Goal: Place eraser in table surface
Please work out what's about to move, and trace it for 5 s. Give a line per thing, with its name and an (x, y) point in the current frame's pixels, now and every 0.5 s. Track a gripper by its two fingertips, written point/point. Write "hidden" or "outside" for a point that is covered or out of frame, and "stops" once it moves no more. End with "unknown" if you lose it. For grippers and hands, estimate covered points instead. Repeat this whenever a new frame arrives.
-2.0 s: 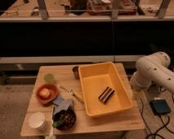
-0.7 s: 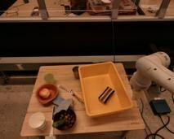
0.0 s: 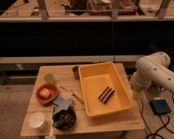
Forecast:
robot's right gripper: (134, 99)/(130, 83) (134, 98)/(129, 81) (121, 90)/(113, 75) (121, 89)/(113, 74) (108, 85)/(97, 72) (102, 83)/(90, 73) (103, 87)/(90, 77) (105, 95)/(93, 85) (107, 97)/(95, 88) (109, 98)/(97, 89) (111, 98)/(99, 90)

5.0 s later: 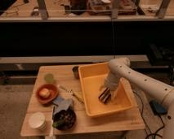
striped eraser: (106, 95) (106, 95) (106, 95) (106, 95) (106, 95) (106, 95) (107, 95) (110, 90) (114, 84) (131, 85) (135, 98)
robot's right gripper: (111, 98)/(99, 90) (112, 99)/(100, 90) (112, 99)/(100, 91) (110, 99)/(98, 92) (108, 99)/(98, 93) (104, 96)/(103, 95) (104, 96)/(103, 95) (105, 92)/(105, 91) (112, 84)/(111, 83) (130, 82)/(129, 81) (132, 96)/(131, 94)

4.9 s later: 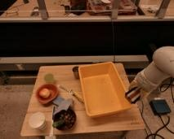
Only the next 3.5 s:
striped eraser: (135, 94) (133, 114) (132, 124) (132, 117) (130, 118) (128, 119) (127, 119) (126, 118)
robot's right gripper: (133, 92)/(132, 91) (131, 111)/(130, 110) (131, 122)/(130, 120) (131, 114)/(130, 113) (129, 117)/(128, 114) (132, 125)/(124, 110) (133, 128)/(122, 108) (135, 128)/(124, 108)

